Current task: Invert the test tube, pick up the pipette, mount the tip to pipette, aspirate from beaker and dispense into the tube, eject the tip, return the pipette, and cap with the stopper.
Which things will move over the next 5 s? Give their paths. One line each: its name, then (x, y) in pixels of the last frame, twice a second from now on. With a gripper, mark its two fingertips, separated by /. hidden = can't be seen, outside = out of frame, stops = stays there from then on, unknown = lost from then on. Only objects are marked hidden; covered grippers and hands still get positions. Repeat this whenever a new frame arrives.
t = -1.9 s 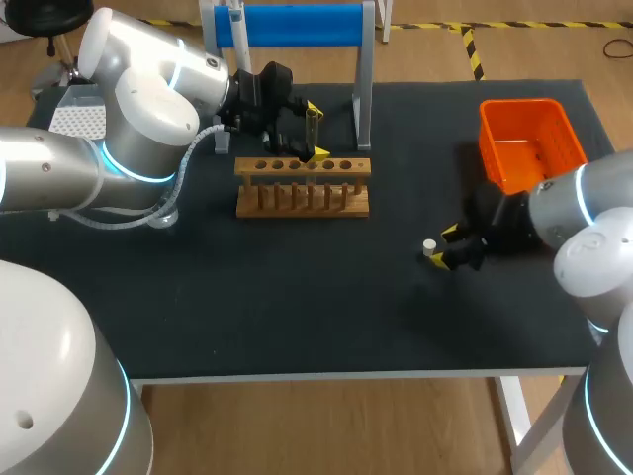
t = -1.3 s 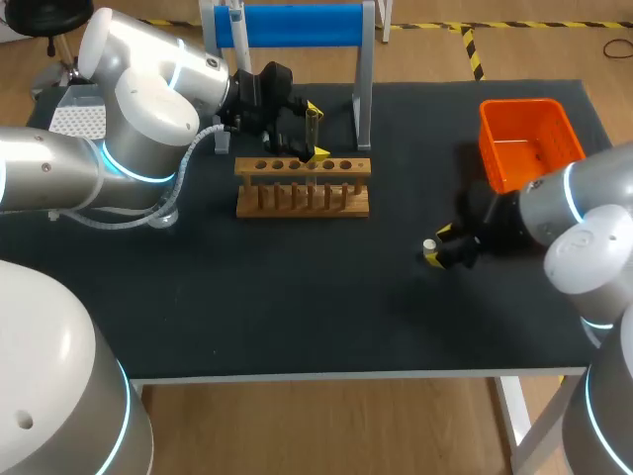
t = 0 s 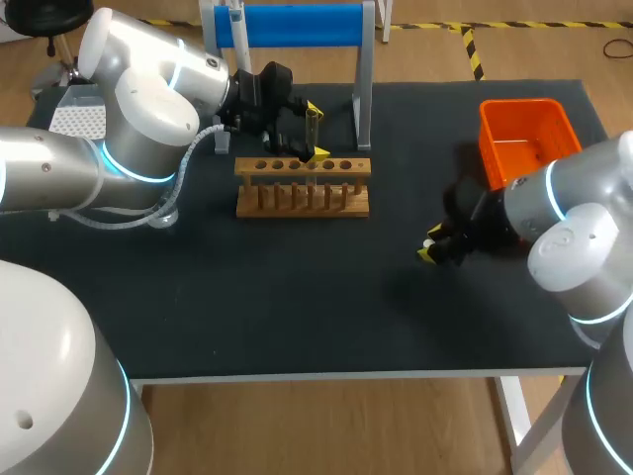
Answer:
white stopper: (429, 247) (429, 247) (428, 247) (417, 209) (406, 170) (398, 138) (406, 133) (399, 124) (359, 105) (334, 99) (321, 101)
robot's right gripper: (418, 255)/(426, 240) (418, 256)/(426, 242) (420, 255)/(426, 244) (421, 251)/(424, 244) (409, 200)/(412, 194) (394, 141)/(395, 134) (403, 135)/(404, 128) (394, 130)/(395, 122) (353, 108)/(353, 101) (327, 107)/(327, 100) (317, 107)/(317, 100)

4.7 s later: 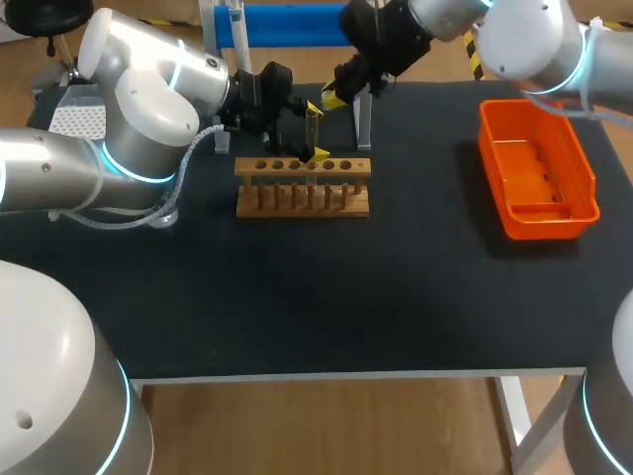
white stopper: (327, 99) (318, 103) (312, 105) stops
robot's right gripper: (323, 106)/(323, 99) (314, 110)/(313, 103) (308, 111)/(308, 104) (309, 115)/(308, 109) (307, 109)/(307, 103) (307, 108)/(307, 101) (308, 115)/(307, 109) (308, 109)/(308, 102) (306, 114)/(306, 107) (306, 110)/(306, 104) (308, 116)/(308, 109)

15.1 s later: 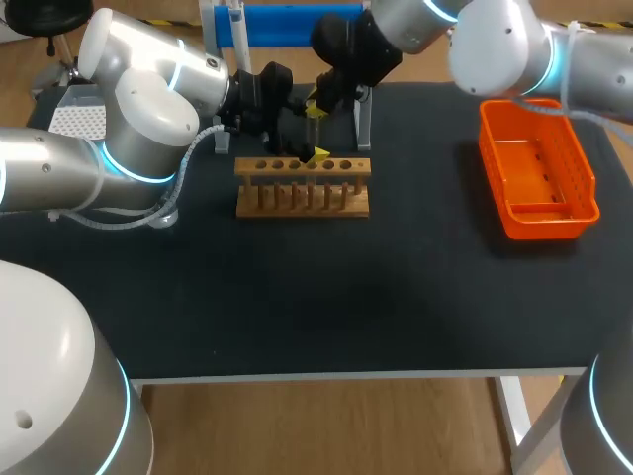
robot's right gripper: (307, 114)/(308, 107) (307, 118)/(308, 111) (316, 128)/(319, 97) (328, 122)/(330, 89) (334, 100)/(334, 96) (332, 94)/(332, 93) (318, 92)/(318, 92) (307, 96)/(307, 96) (303, 104)/(303, 104) (300, 109)/(300, 109) (306, 97)/(306, 97)

